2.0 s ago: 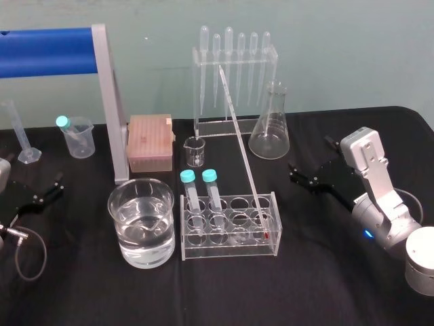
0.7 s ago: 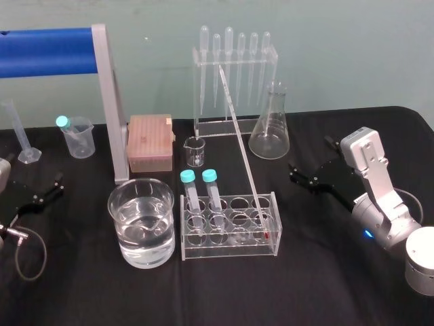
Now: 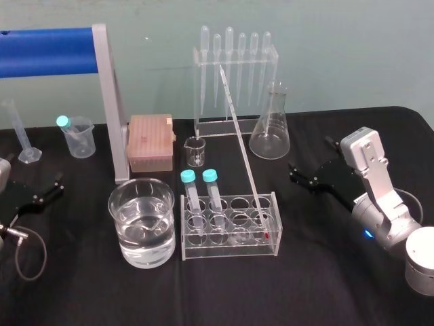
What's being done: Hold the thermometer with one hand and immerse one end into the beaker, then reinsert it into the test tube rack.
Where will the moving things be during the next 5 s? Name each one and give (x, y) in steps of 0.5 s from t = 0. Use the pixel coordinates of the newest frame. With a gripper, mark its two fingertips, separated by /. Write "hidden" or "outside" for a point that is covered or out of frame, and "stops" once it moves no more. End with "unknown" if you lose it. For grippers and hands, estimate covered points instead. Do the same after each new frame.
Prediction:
robot's right gripper: (290, 160)/(324, 139) (296, 121)/(334, 107) (261, 99)/(298, 84) (226, 93)/(264, 79) (212, 96)/(249, 85) (212, 104)/(249, 94) (211, 111)/(247, 100) (208, 114)/(243, 103) (208, 113)/(244, 103) (213, 111)/(239, 104) (223, 109)/(231, 107)

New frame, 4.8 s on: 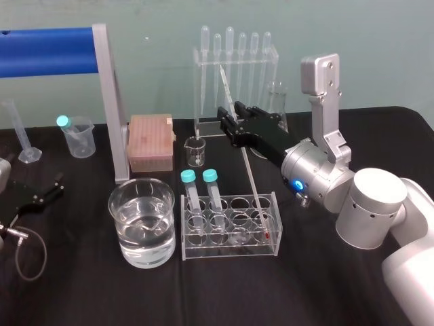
glass thermometer with red tip: (243, 152) (245, 151) (245, 149) (246, 135) (247, 93) (226, 58) (191, 50) (156, 62) (132, 82) (122, 106) (120, 125)
robot's right gripper: (218, 110)/(234, 105) (227, 109)/(230, 108) (227, 109)/(230, 108) (229, 94)/(232, 93) (233, 45)/(237, 45) (217, 0)/outside outside (131, 4)/(134, 2) (105, 30)/(108, 28) (93, 66)/(95, 64) (97, 88)/(99, 85)

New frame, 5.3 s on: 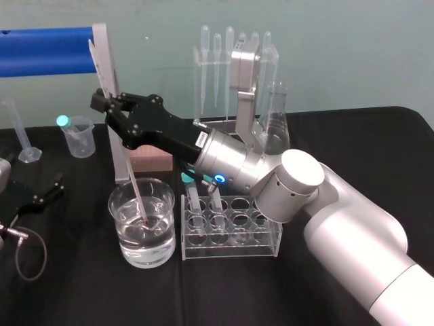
robot's right gripper: (92, 97)/(95, 95) (93, 104)/(95, 102) stops

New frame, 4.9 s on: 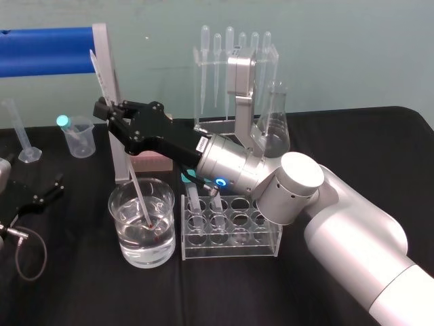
glass thermometer with red tip: (121, 140) (121, 140) (121, 140) (121, 140) (121, 140) (121, 140) (122, 132) (141, 83) (209, 28) (286, 58) (283, 89)
robot's right gripper: (95, 106)/(97, 104) (95, 106)/(97, 104) (95, 106)/(97, 104) (95, 106)/(97, 104) (95, 106)/(97, 104) (95, 106)/(97, 104) (96, 103)/(98, 100) (111, 40)/(114, 38) outside outside (279, 49)/(282, 47)

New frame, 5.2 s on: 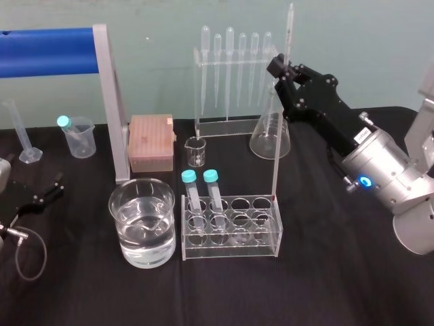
glass thermometer with red tip: (282, 102) (267, 105) (260, 116) (256, 131) (253, 142) (252, 147) (253, 145) (252, 145) (241, 153) stops
robot's right gripper: (272, 60)/(275, 59) (255, 64)/(258, 63) (248, 76)/(250, 75) (242, 93)/(244, 92) (236, 105)/(239, 103) (236, 111)/(238, 109) (236, 110)/(238, 108) (228, 112)/(241, 102) (221, 116)/(247, 98) (227, 112)/(256, 93) (285, 110)/(325, 94)

